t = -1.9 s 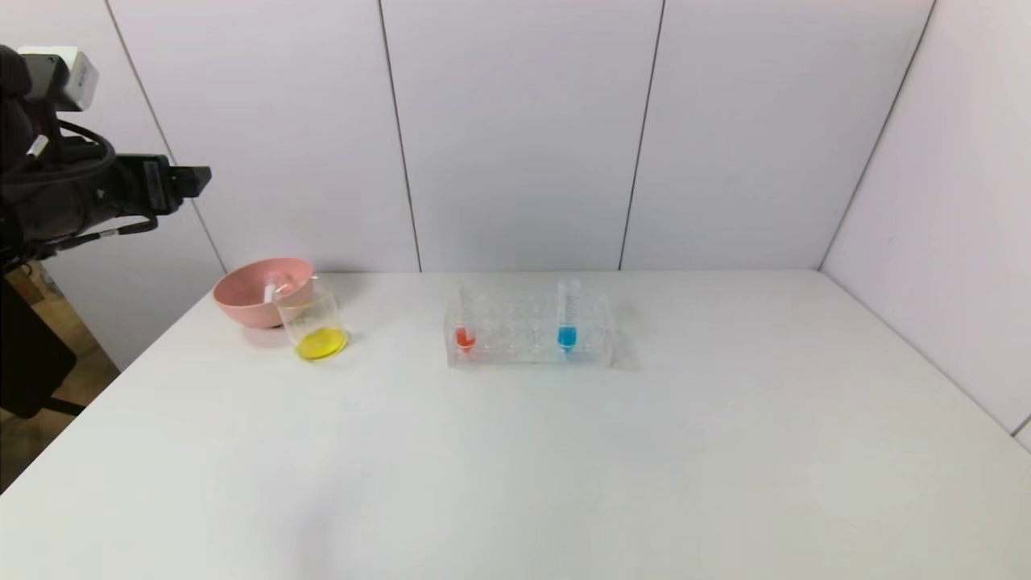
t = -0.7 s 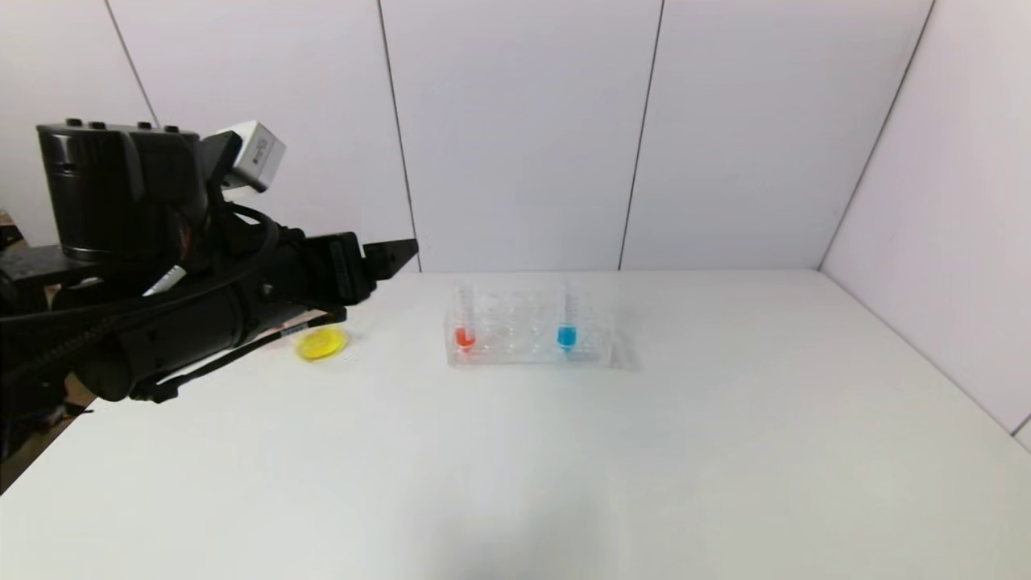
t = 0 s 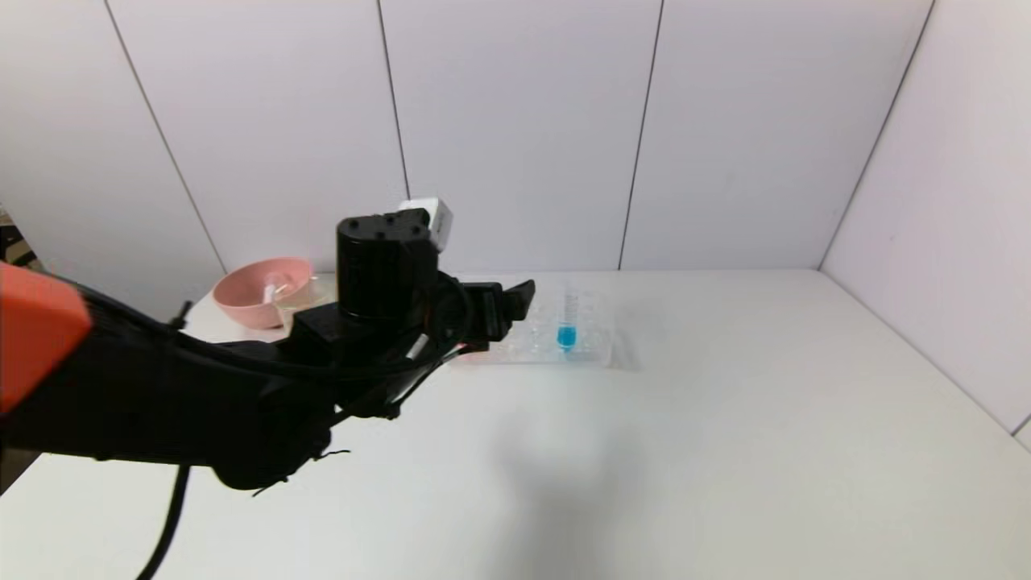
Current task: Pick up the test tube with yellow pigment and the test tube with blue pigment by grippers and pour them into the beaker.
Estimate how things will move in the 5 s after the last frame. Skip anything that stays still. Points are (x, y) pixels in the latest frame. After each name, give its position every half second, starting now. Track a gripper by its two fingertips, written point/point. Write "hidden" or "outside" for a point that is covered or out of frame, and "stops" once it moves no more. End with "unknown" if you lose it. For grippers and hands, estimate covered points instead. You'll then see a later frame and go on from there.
test tube with blue pigment: (567, 316) (567, 316) hidden hidden hidden hidden hidden hidden hidden hidden (453, 216)
robot's left gripper: (448, 277)/(527, 275) (508, 295)/(584, 294) (529, 300)/(601, 303) (528, 298)/(595, 301) (542, 298)/(584, 301) (556, 300)/(571, 300) (554, 287)/(569, 288) (554, 266)/(571, 268) (556, 258)/(573, 260) (547, 244)/(565, 246) (453, 191)/(471, 191)

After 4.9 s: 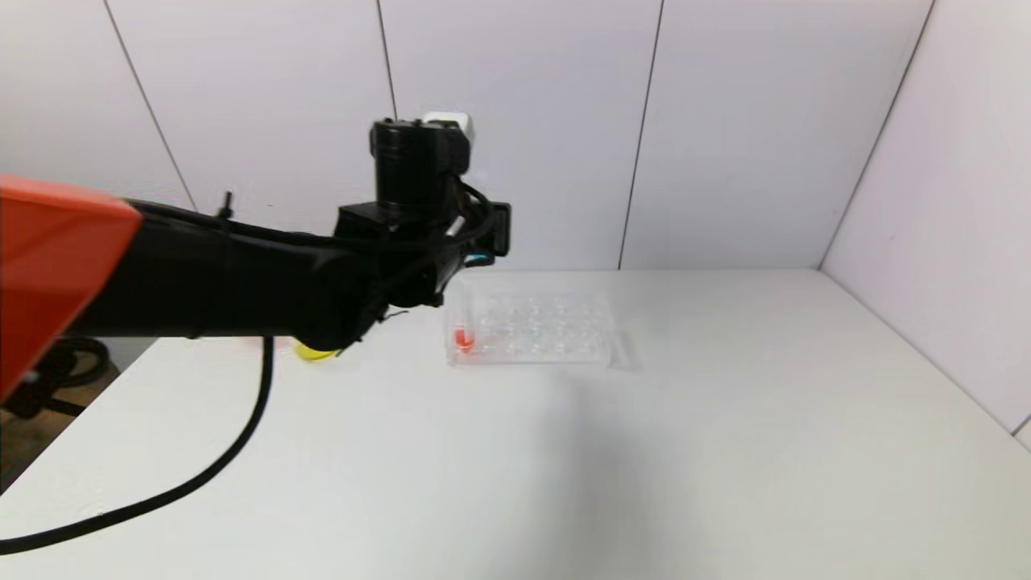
test tube with blue pigment: (474, 217) (320, 204) (200, 198) (154, 208) (158, 214) (199, 205) (194, 250) (202, 269) (215, 277) (220, 269) (235, 260)
robot's left gripper: (472, 198)/(491, 199) (299, 174)/(318, 173) (173, 181)/(194, 178) (138, 188)/(159, 185) (130, 203)/(149, 203) (189, 184)/(203, 187) (184, 215)/(192, 222) (215, 271)/(220, 281) (225, 261)/(229, 274) (219, 249)/(222, 263) (239, 239)/(242, 253)

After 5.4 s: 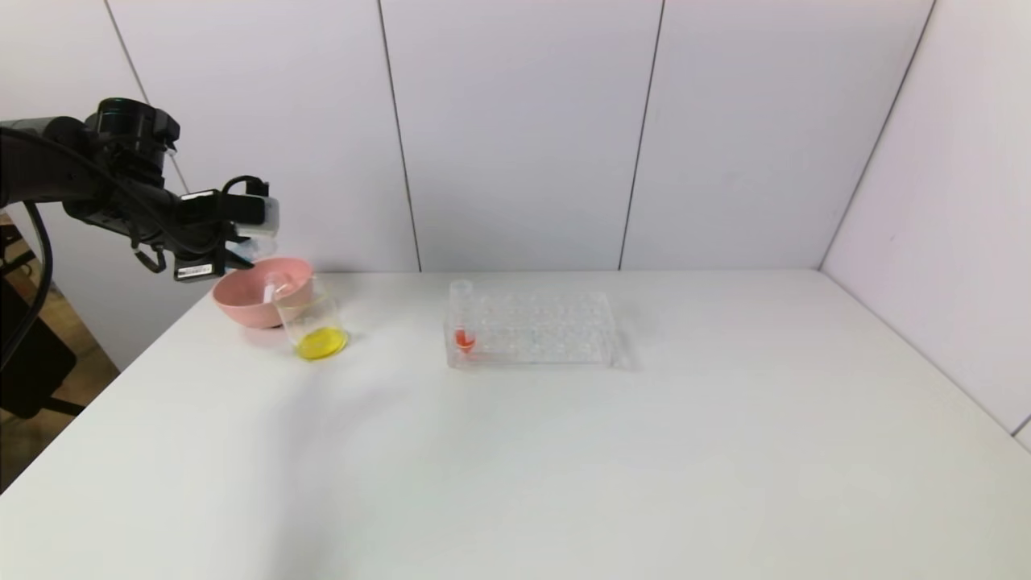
test tube with blue pigment: (242, 256) (242, 258) (248, 259) (245, 270) (243, 275) (244, 279) (246, 279) (249, 280) (252, 279) stops
robot's left gripper: (243, 238)/(243, 253) (243, 237)/(243, 252) (249, 240)/(248, 255) (243, 255)/(242, 270) (238, 259)/(237, 274) (234, 262)/(232, 277) (235, 263)/(232, 278) (239, 260)/(237, 275) stops

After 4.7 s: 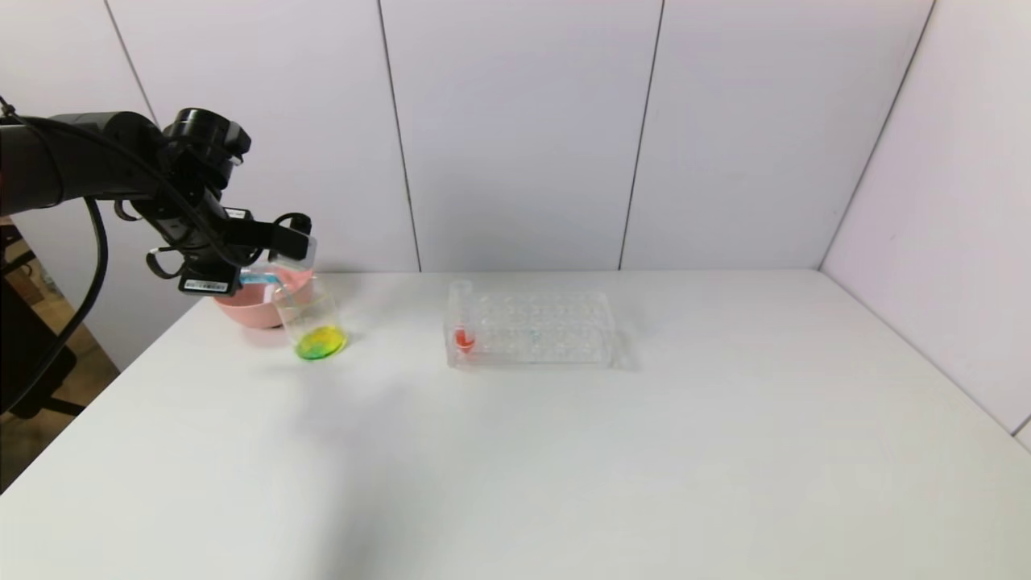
test tube with blue pigment: (255, 277) (256, 274) (257, 273) (258, 272) (249, 265) (230, 233) (224, 224) (223, 231) (229, 245) (267, 295) (267, 295)
robot's left gripper: (238, 257)/(235, 272) (238, 254)/(235, 269) (237, 253)/(234, 269) (235, 252)/(231, 267) (233, 249)/(230, 265) (224, 219)/(232, 232) (219, 185)/(232, 186) (218, 205)/(230, 205) (216, 222)/(231, 222) (199, 215)/(247, 215) (156, 147)/(217, 149)

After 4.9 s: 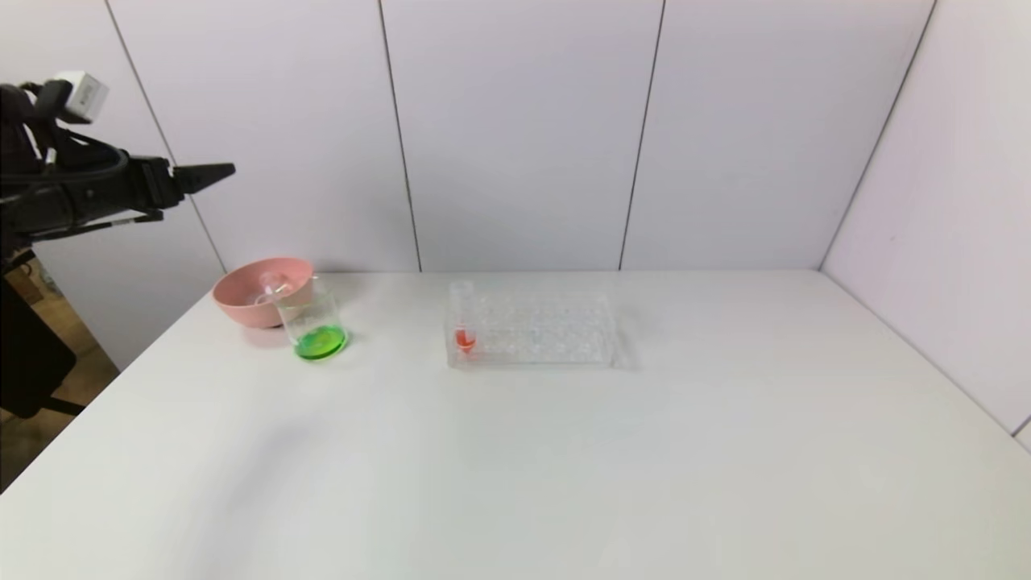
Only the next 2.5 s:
robot's left gripper: (167, 164)/(226, 166) outside outside outside/(35, 568) outside outside

